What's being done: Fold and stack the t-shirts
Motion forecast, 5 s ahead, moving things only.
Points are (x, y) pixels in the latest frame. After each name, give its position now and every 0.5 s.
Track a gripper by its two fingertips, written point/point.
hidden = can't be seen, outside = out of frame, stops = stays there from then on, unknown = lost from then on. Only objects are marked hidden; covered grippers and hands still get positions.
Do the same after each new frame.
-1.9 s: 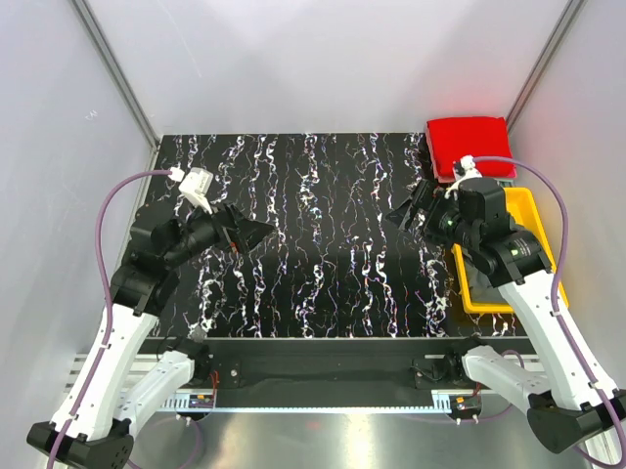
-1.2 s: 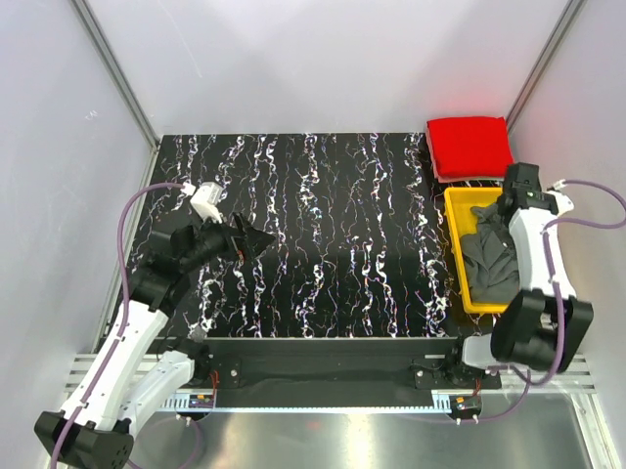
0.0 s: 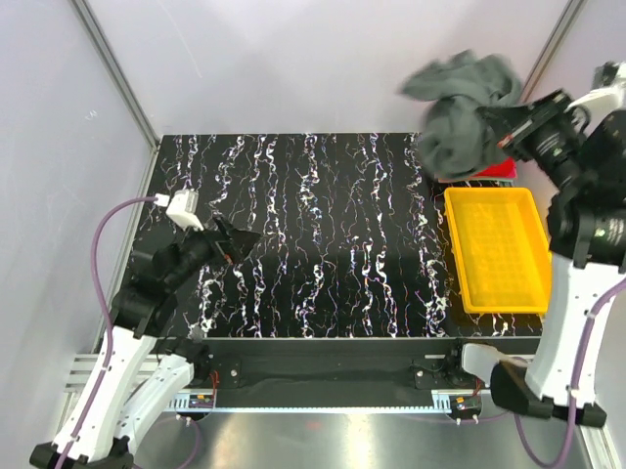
dark grey t-shirt: (464, 112) (336, 263) (335, 264) (335, 263) (334, 261) (327, 255) (326, 254) (326, 236) (325, 162) (319, 192) (319, 253)
robot's left gripper: (232, 234)/(259, 233) (228, 244)/(256, 238) (265, 240)/(286, 231) (283, 226)/(299, 219) (275, 204)/(275, 204) (257, 204)/(257, 204) (259, 211)/(259, 211) (261, 189)/(261, 189) (202, 107)/(202, 107) (212, 166)/(212, 166) (240, 279)/(258, 271)
robot's right gripper: (478, 107)/(478, 107) (372, 236)/(388, 245) (381, 240)/(398, 247) (387, 220)/(406, 226) (390, 225)/(406, 231) (380, 222)/(395, 228) (371, 198)/(383, 202) (382, 181)/(382, 181) (473, 81)/(473, 81) (442, 163)/(442, 163) (424, 255)/(424, 255)

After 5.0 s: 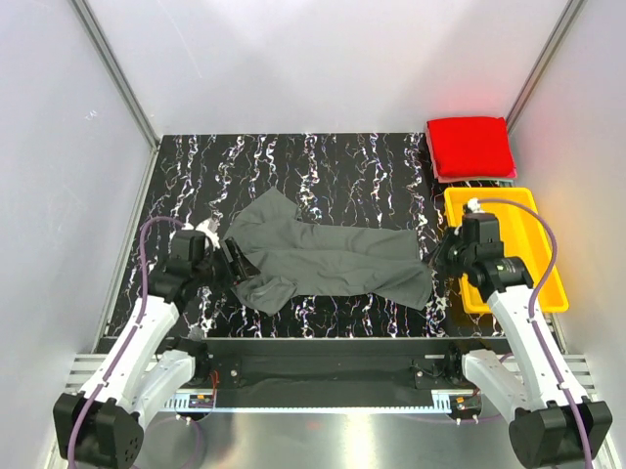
dark grey t-shirt: (319, 257) (319, 257) (319, 257) (319, 257) (319, 257) (319, 257) (319, 257) (319, 257) (319, 257) (320, 233) (321, 217)
robot's left gripper: (239, 281)/(258, 271) (244, 278)/(261, 271) (250, 288)/(268, 283) (246, 297)/(252, 290) (237, 298)/(245, 287) (242, 295)/(246, 289) (242, 299)/(247, 293) (244, 301)/(250, 294) (244, 301)/(249, 294) (237, 251)/(237, 251) (150, 155)/(150, 155)
robot's right gripper: (424, 259)/(424, 259) (426, 262)/(426, 262) (425, 261)/(425, 261) (426, 259)/(426, 259) (426, 259)/(426, 259) (425, 259)/(425, 259) (425, 258)/(425, 258) (425, 258)/(425, 258) (425, 258)/(425, 258) (429, 229)/(429, 229) (497, 155)/(497, 155)

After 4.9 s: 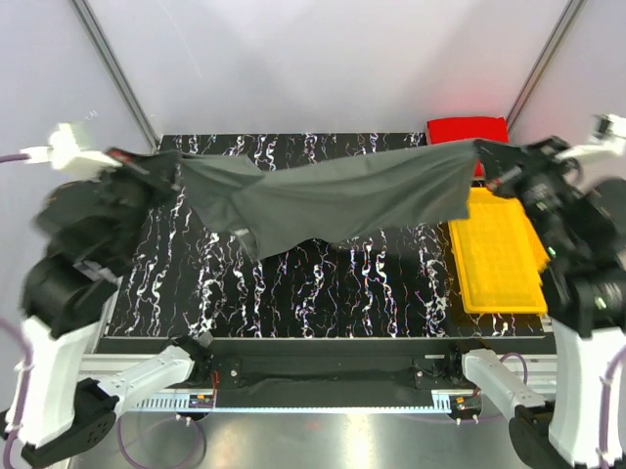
dark grey t-shirt: (323, 196) (316, 273) (314, 288) (315, 259) (317, 242) (319, 233) (321, 225) (322, 224) (323, 230) (323, 234) (323, 235)
robot's left gripper: (175, 151)/(175, 151) (82, 184)/(82, 184) (211, 131)/(211, 131) (245, 169)/(245, 169) (244, 134)/(244, 134) (244, 139)/(244, 139) (234, 137)/(234, 137) (231, 150)/(231, 150) (232, 170)/(232, 170) (241, 222)/(242, 222) (235, 236)/(249, 232)
robot's right gripper: (478, 136)/(478, 136) (579, 247)/(579, 247) (455, 143)/(455, 143) (395, 178)/(395, 178) (392, 135)/(392, 135) (396, 140)/(396, 140) (398, 153)/(398, 153) (406, 146)/(406, 146) (406, 154)/(406, 154) (410, 165)/(411, 165) (411, 170)/(417, 174)

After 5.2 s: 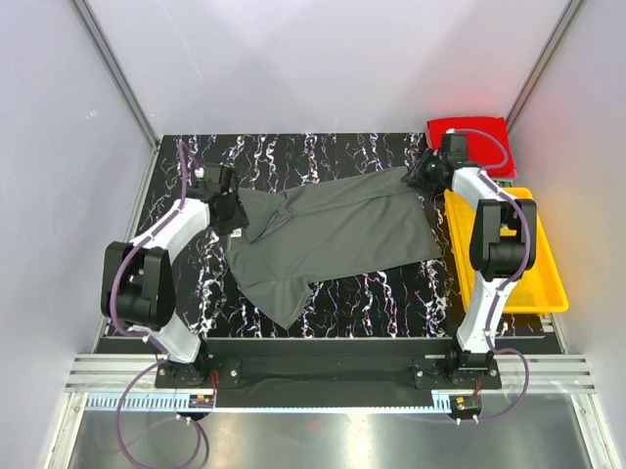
robot's left gripper: (232, 231)/(245, 226) (229, 246)/(240, 240) (223, 226)/(236, 221) (232, 266)/(244, 261) (217, 255)/(237, 248) (247, 212)/(265, 208) (263, 210)/(282, 212) (266, 209)/(284, 214) (279, 214)/(279, 214) (267, 207)/(267, 207) (265, 211)/(265, 211)
robot's right gripper: (402, 179)/(408, 184) (407, 228)/(413, 231) (415, 245)/(421, 249) (418, 263)/(423, 267) (421, 269)/(427, 274) (408, 196)/(415, 202) (412, 190)/(418, 198) (413, 195)/(419, 204) (414, 197)/(417, 202) (418, 206)/(418, 206) (421, 207)/(421, 207)

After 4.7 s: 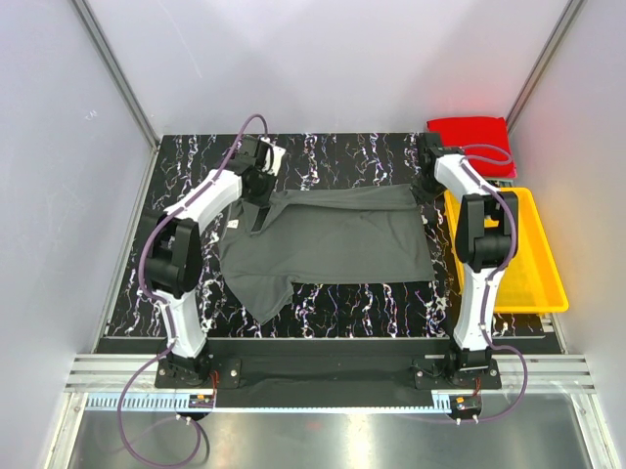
robot's left gripper: (263, 204)/(263, 204) (268, 220)/(268, 220) (254, 209)/(269, 211) (238, 210)/(252, 209) (233, 204)/(251, 200) (239, 226)/(252, 224) (245, 228)/(250, 227) (239, 229)/(249, 227) (242, 234)/(250, 232) (245, 233)/(248, 232) (245, 229)/(245, 229)
robot's right gripper: (420, 203)/(420, 203) (420, 216)/(420, 216) (420, 212)/(420, 212) (421, 221)/(421, 221) (414, 206)/(417, 209) (339, 199)/(346, 202) (304, 209)/(312, 212) (294, 210)/(303, 213) (285, 219)/(294, 223) (276, 221)/(285, 226) (280, 224)/(280, 224)

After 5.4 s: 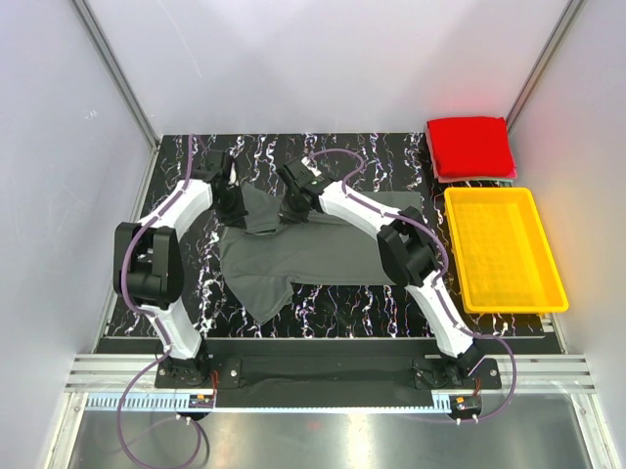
robot's left gripper: (245, 227)/(245, 227) (249, 247)/(249, 247) (245, 227)/(255, 224) (250, 213)/(259, 210) (232, 204)/(238, 202) (229, 197)/(238, 192) (211, 207)/(225, 199) (226, 276)/(242, 264) (236, 296)/(252, 283) (238, 299)/(254, 286) (245, 296)/(249, 292)
robot's right gripper: (282, 221)/(282, 221) (288, 229)/(288, 229) (290, 234)/(297, 235) (354, 201)/(361, 203) (392, 207)/(398, 210) (390, 200)/(396, 204) (395, 194)/(404, 200) (407, 234)/(416, 242) (413, 250)/(421, 259) (418, 257)/(425, 268) (420, 263)/(426, 274)

